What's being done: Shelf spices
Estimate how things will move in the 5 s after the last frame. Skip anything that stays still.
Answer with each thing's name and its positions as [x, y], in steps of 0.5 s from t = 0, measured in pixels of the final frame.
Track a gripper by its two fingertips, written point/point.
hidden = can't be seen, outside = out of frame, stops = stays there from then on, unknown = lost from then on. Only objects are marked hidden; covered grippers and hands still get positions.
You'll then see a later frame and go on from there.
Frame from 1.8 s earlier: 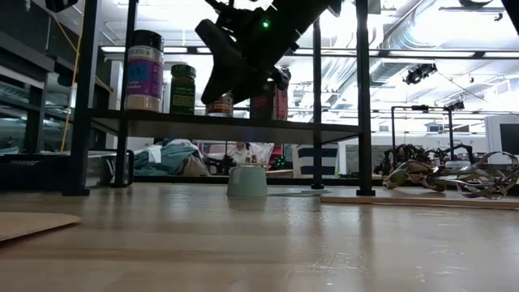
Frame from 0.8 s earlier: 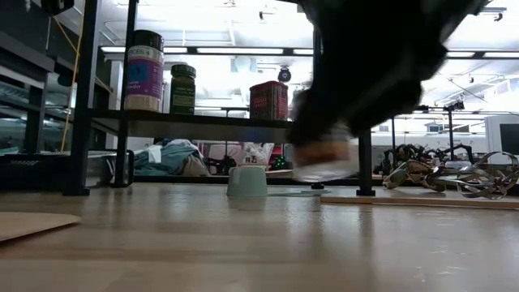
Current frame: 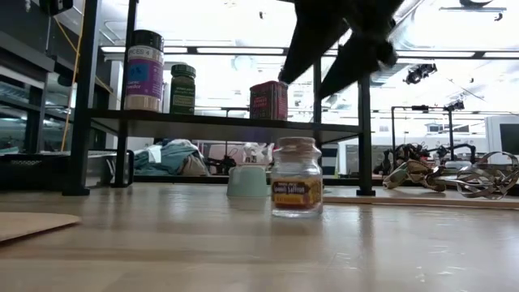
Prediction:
smoked paprika tin: [268, 103] [268, 103] [267, 94] [265, 85] [339, 54] [406, 103] [426, 150] [424, 162] [407, 166] [383, 166] [376, 166]
right gripper: [282, 83]/[320, 97] [265, 81]/[296, 86] [260, 76]/[292, 80] [256, 70]/[289, 74] [326, 35]/[360, 34] [390, 79]/[443, 78] [410, 122]/[466, 114] [423, 135]/[463, 120] [415, 138]/[445, 124] [390, 131]/[415, 122] [367, 99]/[381, 95]

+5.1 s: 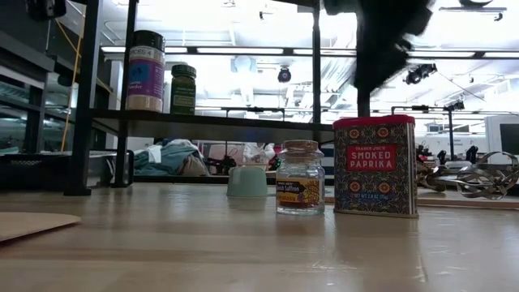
garlic powder bottle with purple label: [145, 72] [145, 72] [144, 73] [144, 73] [151, 65] [170, 44] [85, 120] [51, 141] stops
green oregano jar: [182, 91] [182, 91] [182, 91] [182, 91] [182, 91] [182, 91] [182, 91] [182, 91] [182, 91] [181, 91] [172, 91]
right gripper: [362, 92]/[374, 88] [194, 2]/[217, 40] [146, 37]/[176, 53] [128, 49]/[162, 62] [131, 38]/[167, 51] [146, 6]/[187, 19] [61, 64]/[111, 73] [105, 41]/[150, 58] [145, 47]/[183, 63] [167, 66]/[199, 77] [158, 75]/[188, 87]
left gripper: outside [49, 53]/[28, 55] [69, 62]/[49, 65] [83, 69]/[70, 73] [86, 70]/[77, 74] stops

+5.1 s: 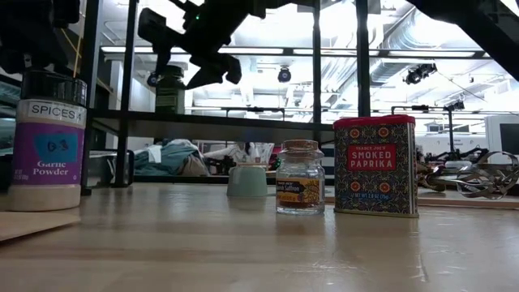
green oregano jar: [170, 91] [168, 91] [222, 70] [314, 35] [368, 29] [271, 141] [283, 138] stops
right gripper: [157, 77]/[186, 89] [151, 84]/[181, 93] outside outside outside [204, 109]/[298, 118] [220, 75]/[299, 78] [243, 0]/[285, 24] outside [345, 0]/[376, 15] outside
left gripper: [86, 69]/[78, 73] [86, 69]/[78, 73] [86, 69]/[78, 73] [86, 69]/[78, 73] [86, 69]/[78, 73] [84, 67]/[76, 71] [62, 60]/[48, 64] [54, 37]/[33, 42] [99, 16]/[75, 18] [122, 26]/[96, 23] [82, 24]/[60, 25]

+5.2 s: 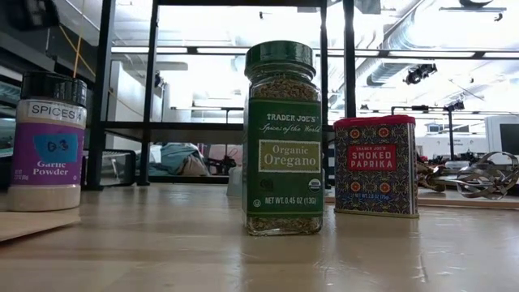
garlic powder bottle with purple label: [49, 141] [49, 141] [49, 141] [49, 141] [49, 141] [49, 141] [49, 141] [53, 141] [83, 137] [130, 129] [130, 129]
green oregano jar: [283, 138] [283, 138] [283, 138] [283, 138] [283, 138] [283, 138] [283, 138] [283, 138] [283, 138] [273, 139] [222, 142]
thin wooden board: [32, 225] [32, 225] [32, 225] [32, 225] [32, 225] [32, 225] [32, 225] [32, 225] [28, 227] [15, 231] [15, 231]
left gripper: [57, 20]/[36, 24] [85, 44]/[75, 45] [114, 68]/[113, 65] [136, 89]/[144, 82] [136, 95]/[145, 87] [136, 101]/[146, 92] [88, 103]/[113, 92] [30, 101]/[74, 88] [62, 80]/[105, 74] [101, 50]/[154, 47] outside

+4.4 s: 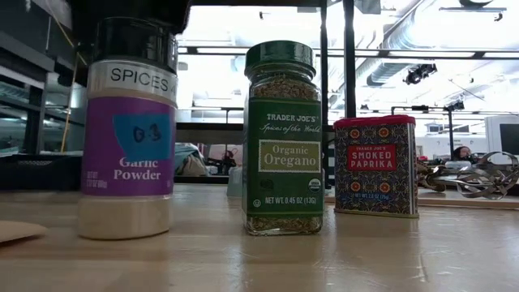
garlic powder bottle with purple label: [130, 129] [130, 129] [130, 129] [130, 129] [132, 129] [212, 132] [329, 137] stops
green oregano jar: [283, 138] [232, 142] [182, 145] hidden hidden hidden [208, 153] [187, 156] [128, 163] [68, 169] [35, 179]
right gripper: outside outside [203, 82]/[214, 89] [176, 64]/[182, 71] outside outside outside outside outside outside outside
left gripper: [101, 50]/[154, 47] outside outside outside outside [162, 125]/[178, 116] [264, 65]/[245, 57] [214, 40]/[199, 33] [157, 75]/[153, 67] [99, 109]/[108, 100] [75, 106]/[88, 100]

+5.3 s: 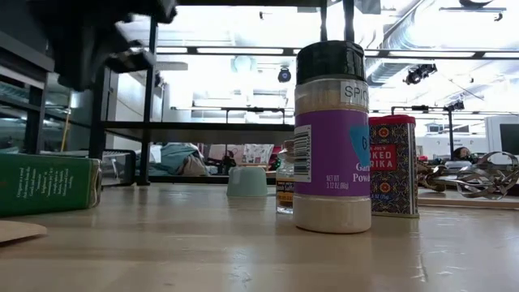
green oregano jar: [26, 186] [26, 186] [26, 186] [26, 186] [26, 186] [12, 91] [7, 125] [3, 159] [10, 180] stops
left gripper: [73, 89]/[88, 86] [59, 68]/[42, 56] outside [23, 162]/[55, 148] [0, 207]/[20, 187] [0, 101]/[12, 96] [0, 125]/[7, 119] [0, 149]/[1, 141] [9, 147]/[18, 143] [38, 129]/[52, 135] [0, 101]/[0, 104]

